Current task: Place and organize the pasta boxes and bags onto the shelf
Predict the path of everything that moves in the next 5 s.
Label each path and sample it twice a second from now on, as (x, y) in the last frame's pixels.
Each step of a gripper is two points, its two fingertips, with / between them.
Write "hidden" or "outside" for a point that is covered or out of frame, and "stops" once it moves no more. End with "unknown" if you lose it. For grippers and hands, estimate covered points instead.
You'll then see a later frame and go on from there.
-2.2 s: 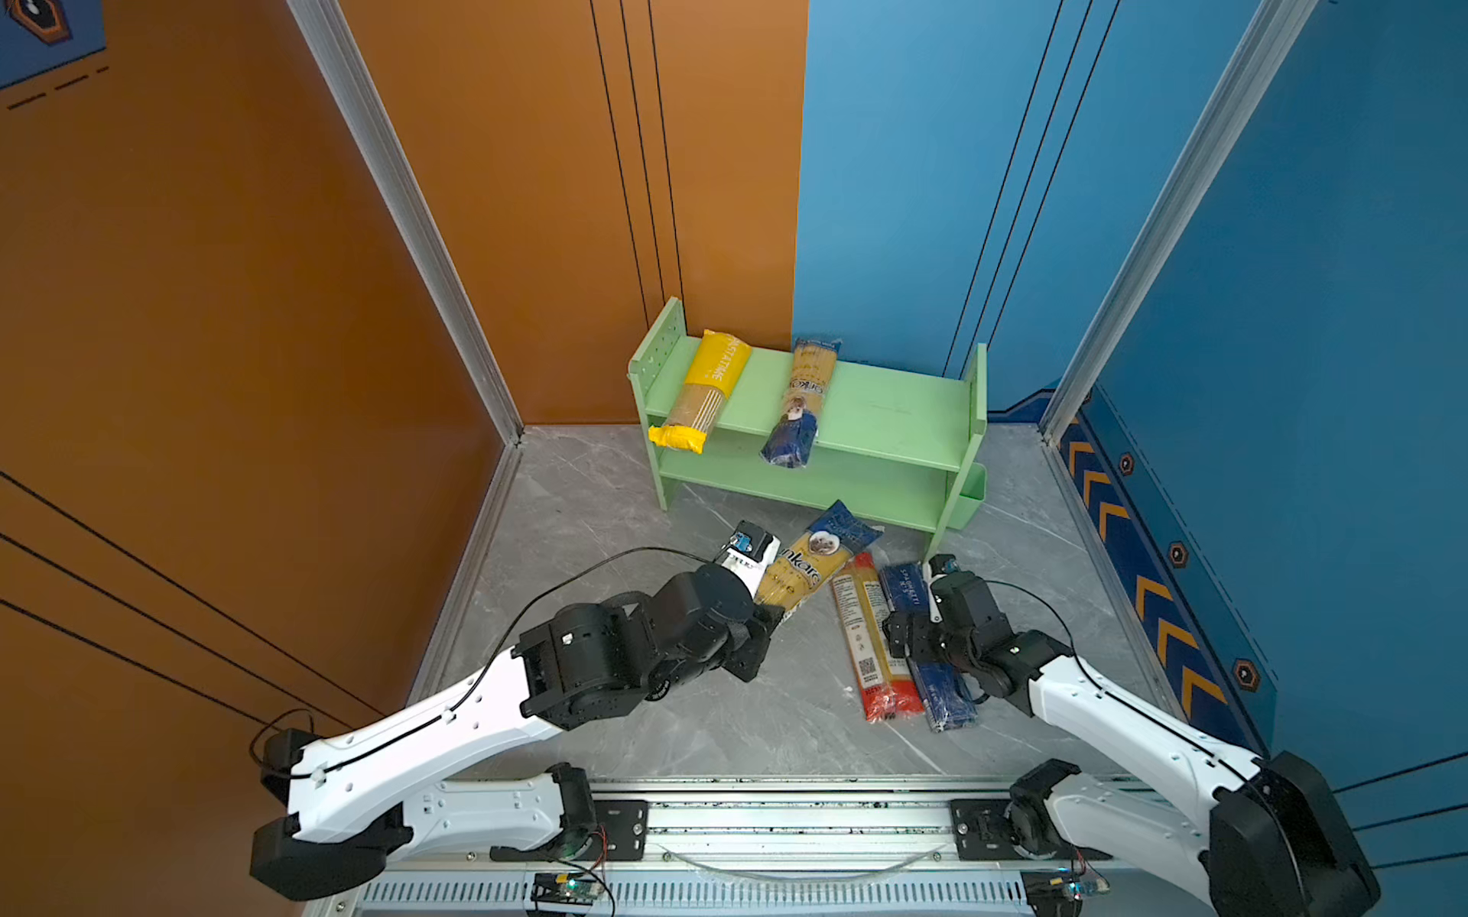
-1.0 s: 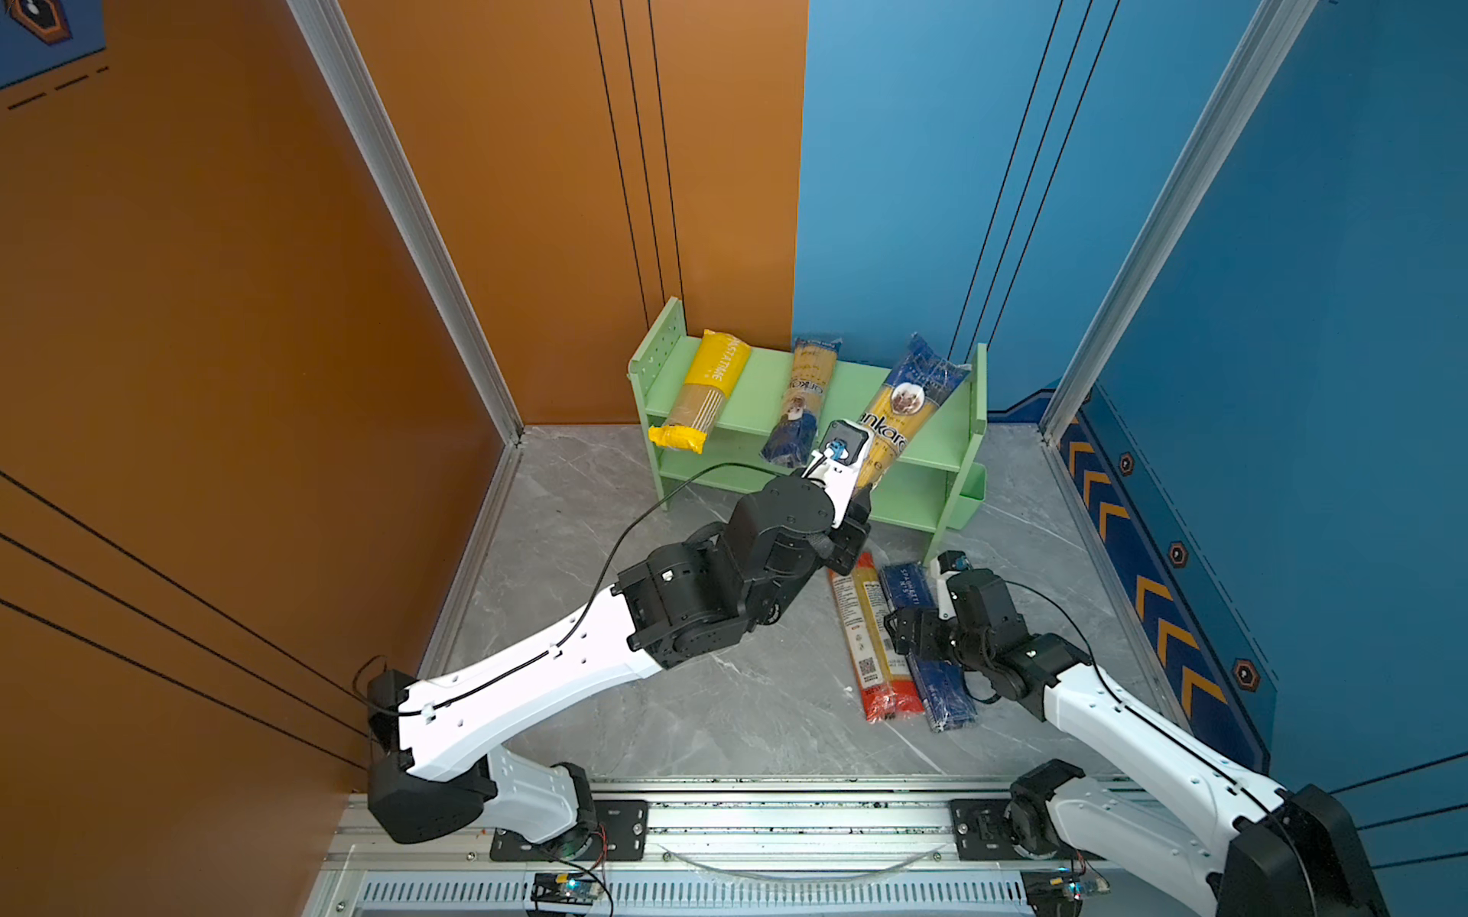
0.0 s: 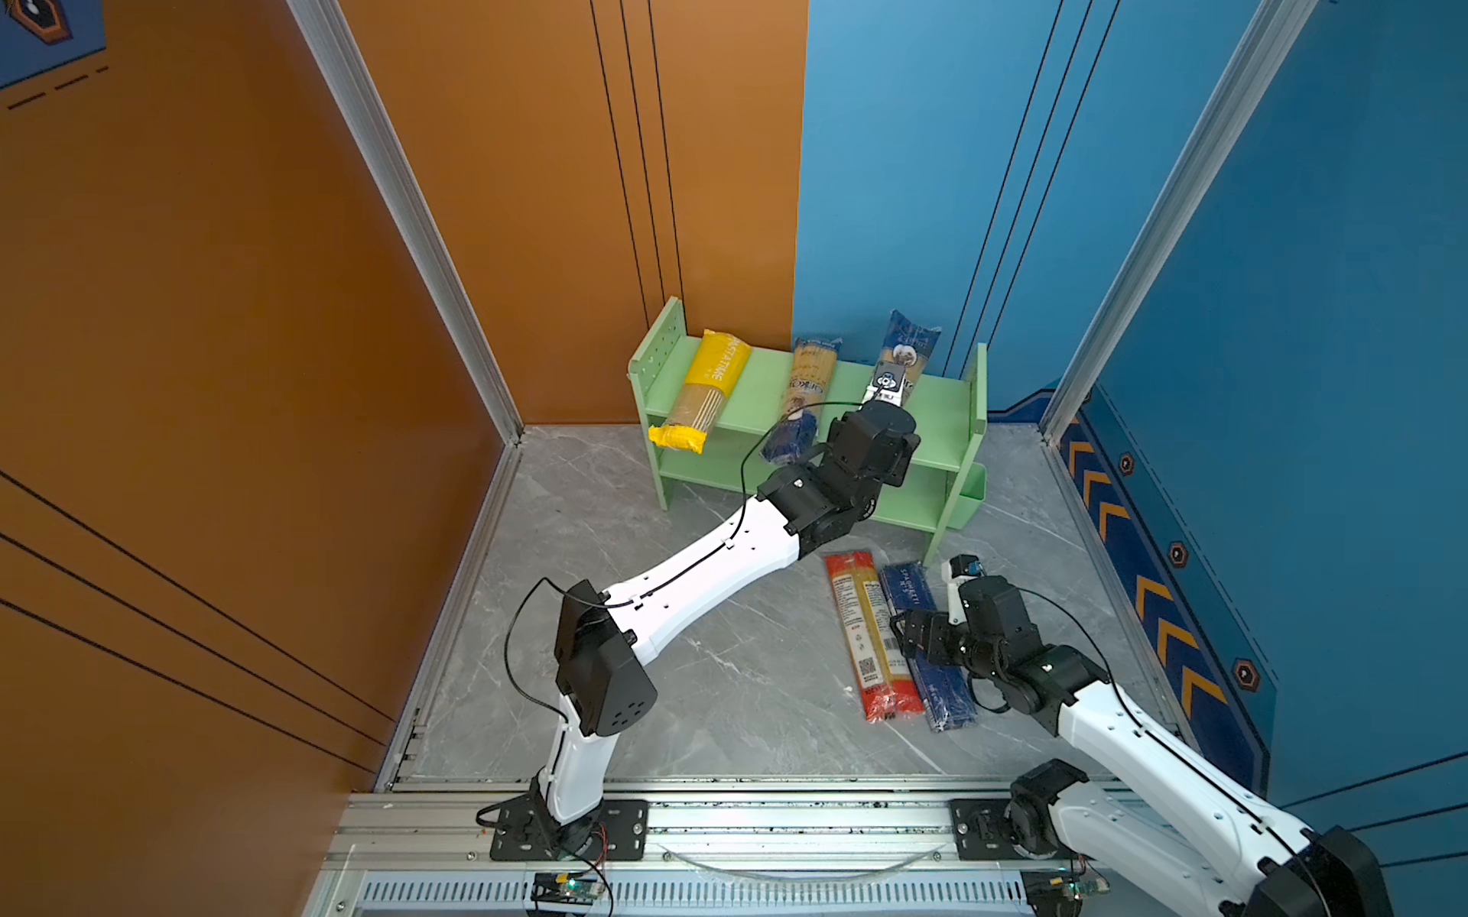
blue and yellow spaghetti bag: (897, 383) (898, 394) (900, 400) (902, 402) (905, 405) (907, 409) stops
robot's left gripper: (866, 413)/(893, 421) (874, 419)/(900, 426) (877, 429)/(903, 436) (877, 425)/(904, 431) (885, 432)/(912, 438) (887, 435)/(914, 441) (889, 439)/(915, 445) (890, 439)/(916, 445) (893, 432)/(932, 438) (897, 421)/(939, 426) (885, 407)/(948, 415)

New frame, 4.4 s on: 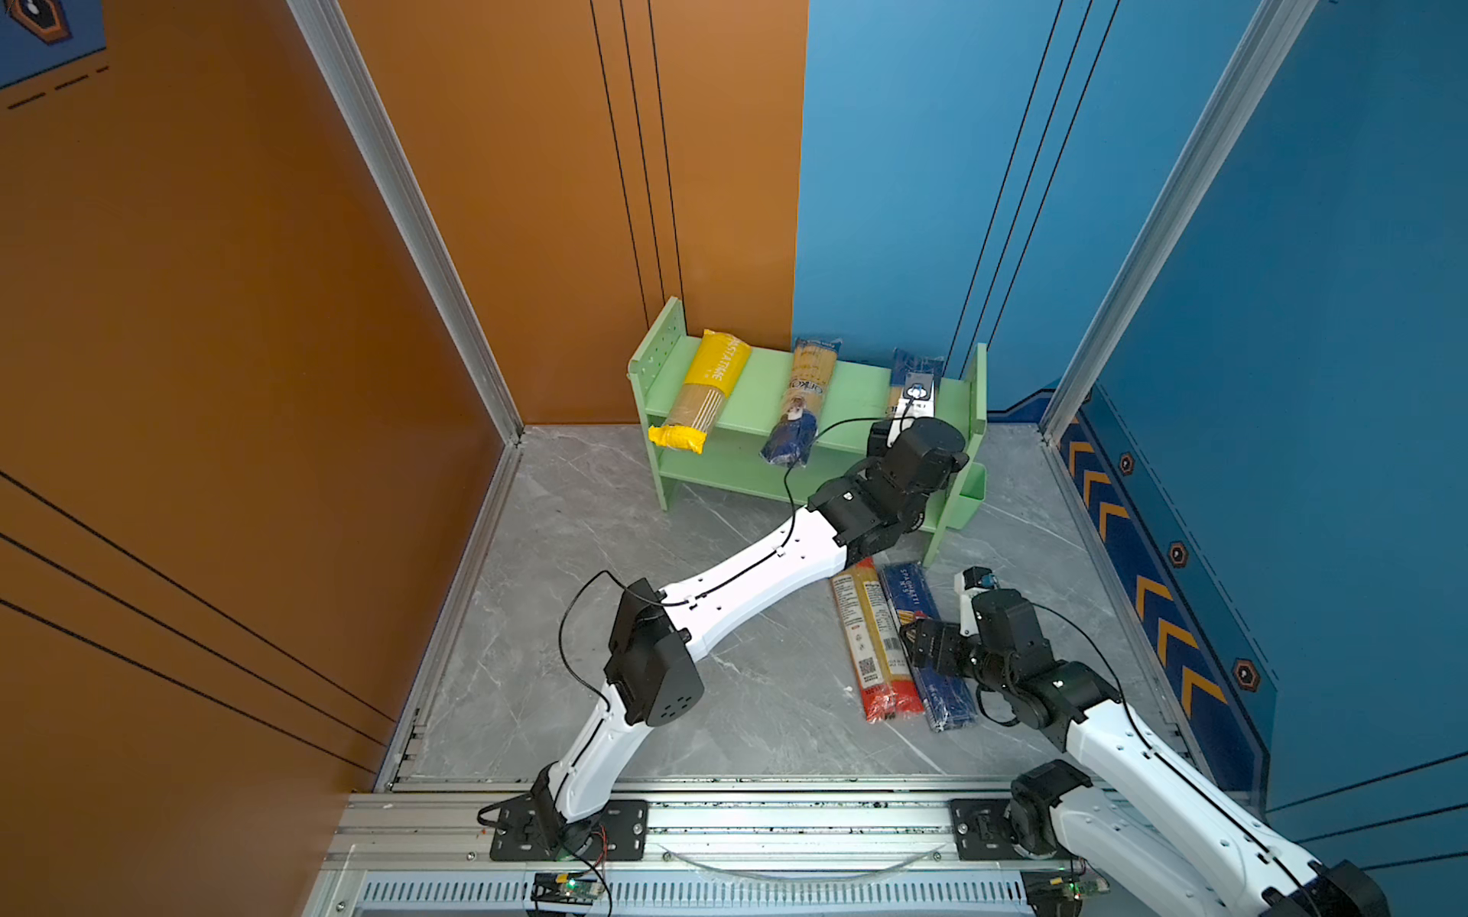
robot's left gripper: (897, 422)/(939, 427) (889, 413)/(944, 420) (875, 405)/(948, 413) (870, 408)/(943, 416) (857, 447)/(928, 462) (824, 489)/(892, 505) (806, 517)/(871, 532) (793, 539)/(855, 552) (783, 555)/(844, 566) (772, 575)/(830, 586) (761, 592)/(819, 604)

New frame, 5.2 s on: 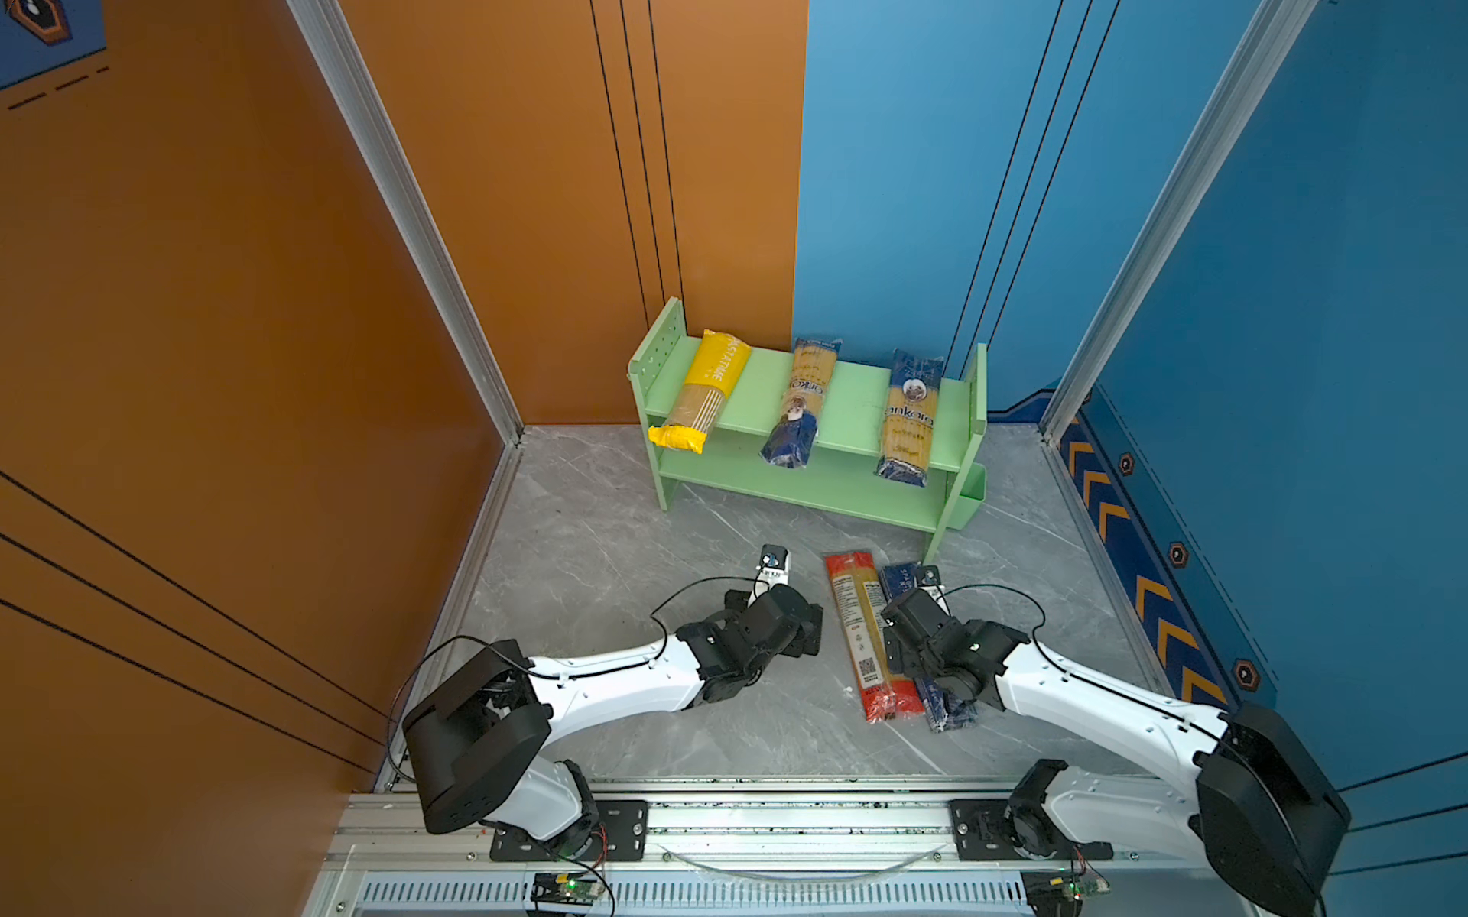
red spaghetti bag: (872, 635) (872, 635) (872, 635) (852, 631) (816, 618) stops
robot's left gripper: (758, 596)/(815, 608) (747, 603)/(804, 614) (729, 610)/(786, 619) (723, 612)/(780, 620) (699, 623)/(755, 629) (687, 623)/(743, 628) (699, 629)/(754, 637) (714, 633)/(767, 646) (735, 639)/(786, 661) (746, 638)/(794, 666) (761, 633)/(807, 667)
robot's right gripper: (897, 640)/(959, 635) (899, 637)/(961, 629) (902, 639)/(963, 632) (887, 637)/(945, 626) (835, 629)/(891, 616) (857, 620)/(917, 616) (895, 620)/(958, 623) (901, 622)/(964, 626) (900, 626)/(962, 630) stops

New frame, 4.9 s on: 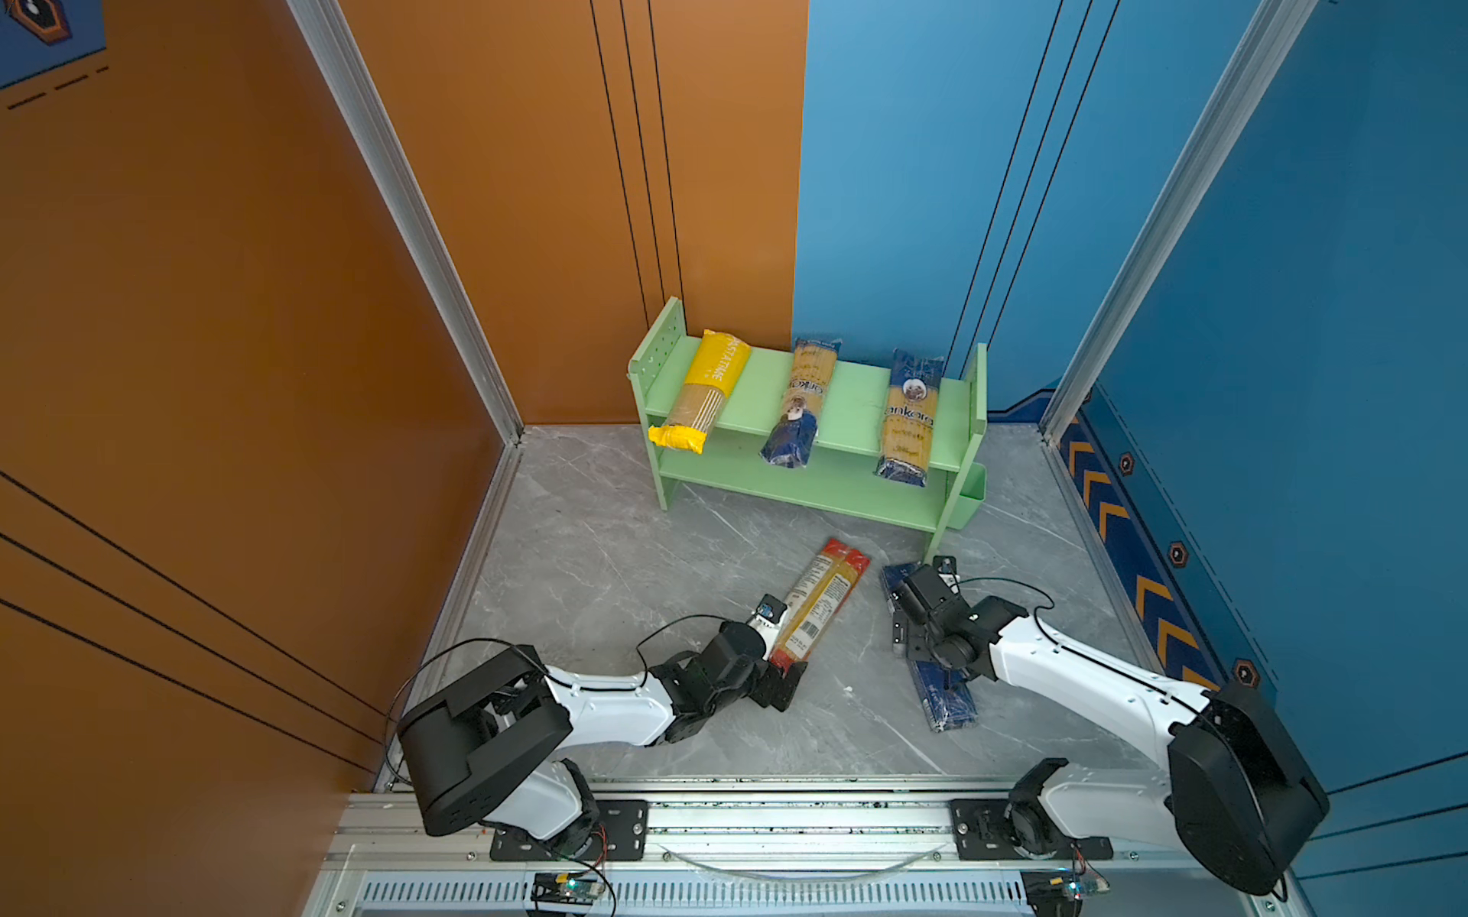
red spaghetti bag: (812, 614) (812, 614) (812, 614) (812, 614) (811, 613) (809, 610) (808, 606) (805, 604) (793, 608) (779, 612) (761, 614)
robot's left gripper: (758, 634)/(805, 667) (764, 636)/(809, 672) (762, 635)/(809, 668) (763, 633)/(810, 665) (762, 631)/(809, 661) (763, 629)/(805, 655) (775, 633)/(794, 645) (780, 629)/(791, 635) (766, 635)/(777, 641) (752, 640)/(763, 646) (736, 640)/(747, 646)

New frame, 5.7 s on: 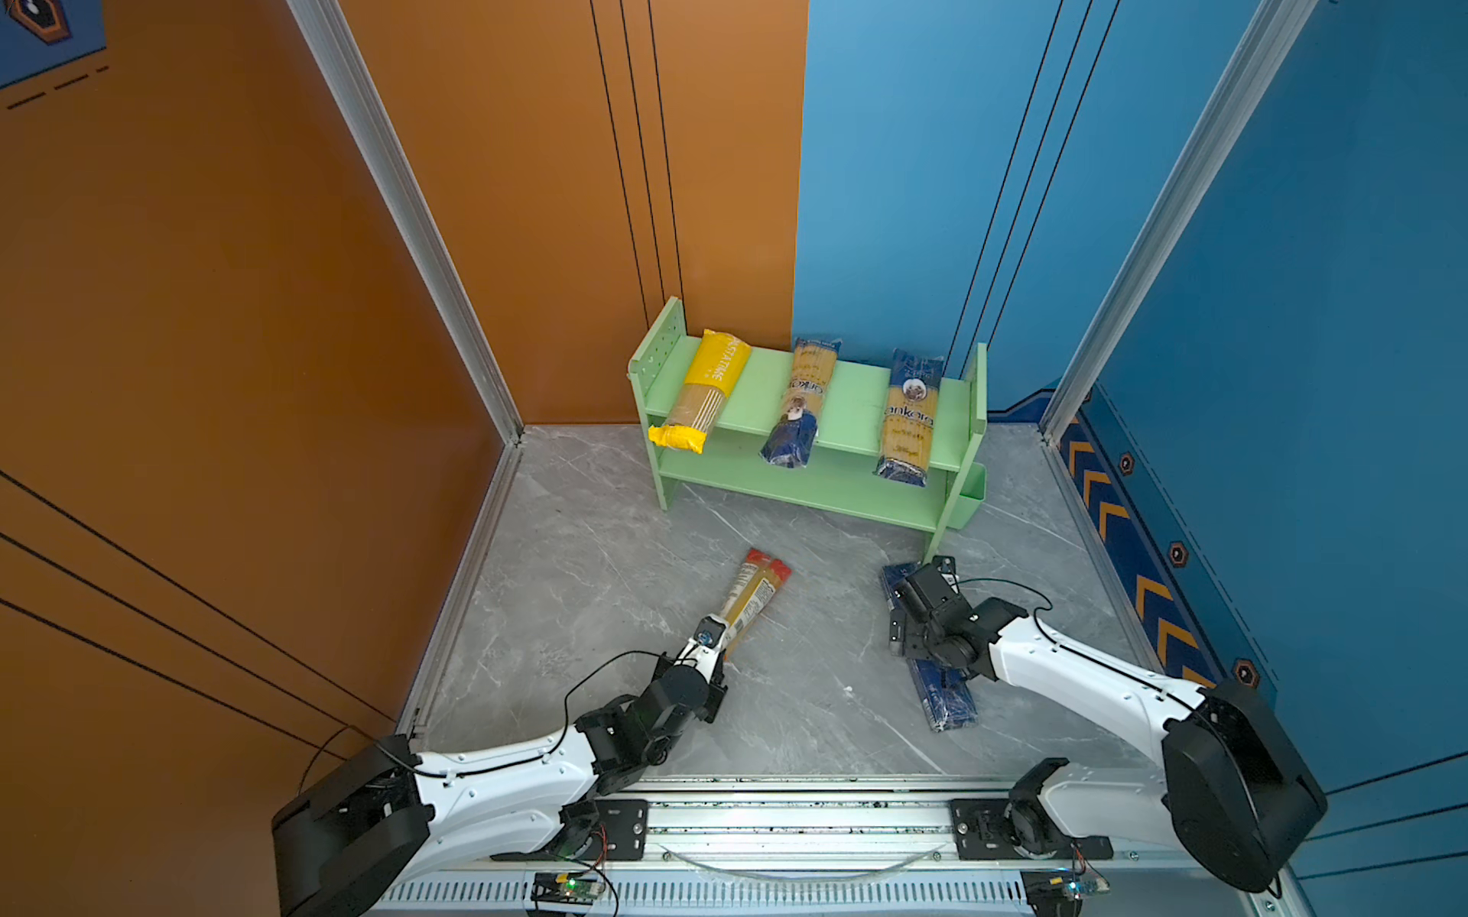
red spaghetti bag: (736, 617) (732, 605) (731, 595) (725, 577) (727, 571) (727, 562) (728, 553) (726, 538) (719, 522) (725, 509) (729, 495)
robot's left gripper: (709, 644)/(721, 650) (703, 632)/(715, 639) (703, 623)/(715, 630) (696, 606)/(708, 612) (697, 603)/(709, 609) (697, 597)/(709, 602) (696, 590)/(709, 596) (692, 576)/(705, 582) (690, 557)/(703, 562) (701, 544)/(714, 548) (707, 533)/(719, 537)

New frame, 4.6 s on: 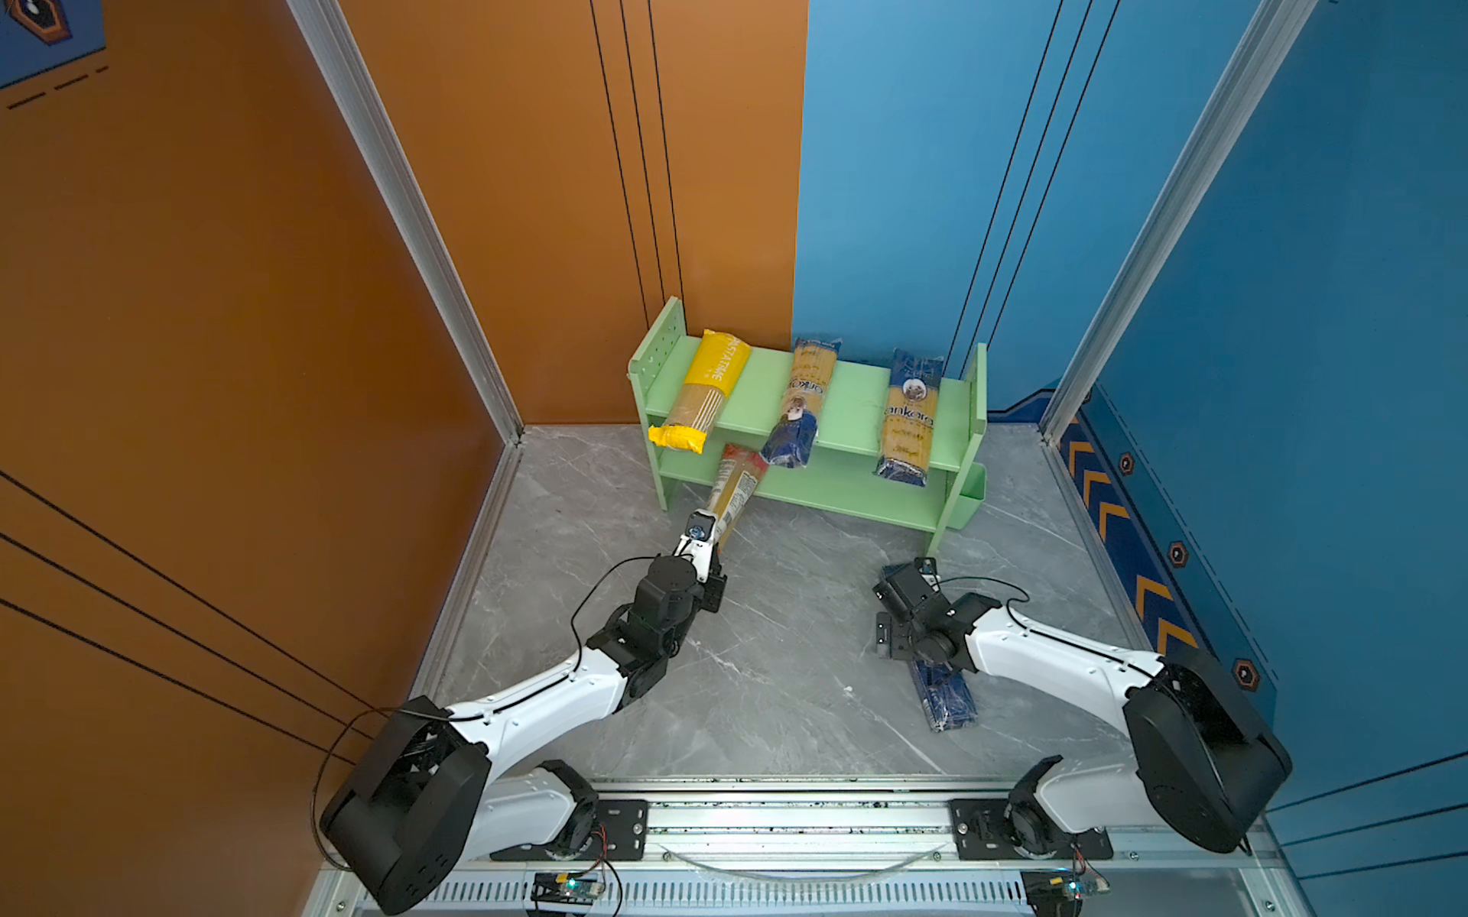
red spaghetti bag: (725, 504) (730, 493) (734, 482) (734, 472) (736, 464) (740, 458) stops
robot's left gripper: (701, 540)/(714, 545) (709, 530)/(721, 533) (716, 511)/(729, 514) (720, 499)/(732, 502) (722, 490)/(734, 492) (727, 485)/(739, 487) (731, 480)/(743, 483) (731, 480)/(743, 483) (730, 479)/(747, 483) stops

